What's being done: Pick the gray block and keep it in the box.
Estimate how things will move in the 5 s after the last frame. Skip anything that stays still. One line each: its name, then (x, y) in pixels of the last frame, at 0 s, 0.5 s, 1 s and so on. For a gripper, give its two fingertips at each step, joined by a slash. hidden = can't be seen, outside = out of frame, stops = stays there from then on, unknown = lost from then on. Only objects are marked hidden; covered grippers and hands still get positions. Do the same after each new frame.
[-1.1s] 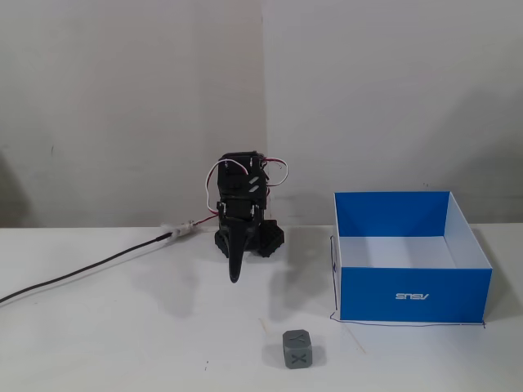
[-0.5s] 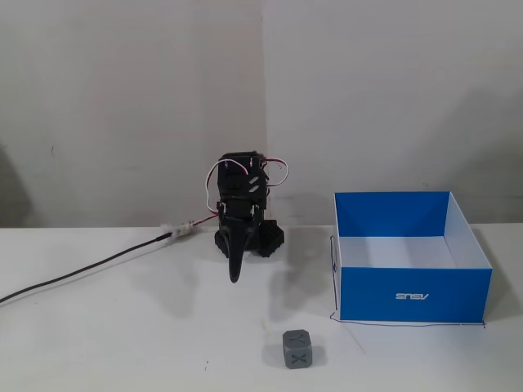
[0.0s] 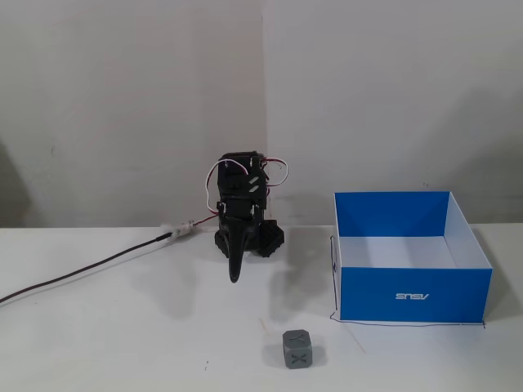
gray block: (297, 349) (297, 349) (297, 349) (297, 349) (297, 349) (297, 350) (297, 335) (316, 254) (363, 188) hidden hidden
gripper: (236, 282)/(236, 280) (262, 250)/(262, 250) (277, 262)/(277, 262) (300, 286)/(304, 286) (290, 322)/(299, 338) (297, 342)/(309, 365) (296, 341)/(301, 352) (313, 261)/(320, 260) (366, 183)/(378, 173) (372, 194)/(398, 175) (352, 207)/(352, 207)

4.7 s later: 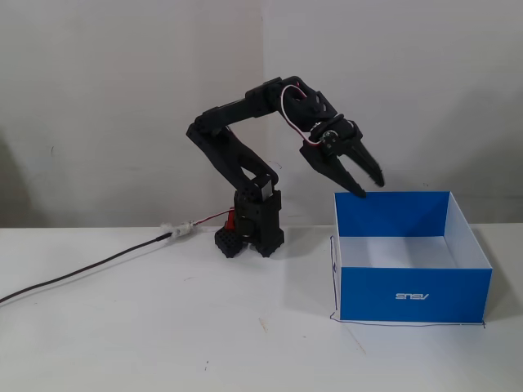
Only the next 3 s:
gripper: (369, 198)/(382, 189) (330, 217)/(330, 217) (264, 233)/(264, 233) (240, 249)/(240, 249) (236, 265)/(236, 265) (236, 274)/(236, 274) (239, 284)/(239, 284)

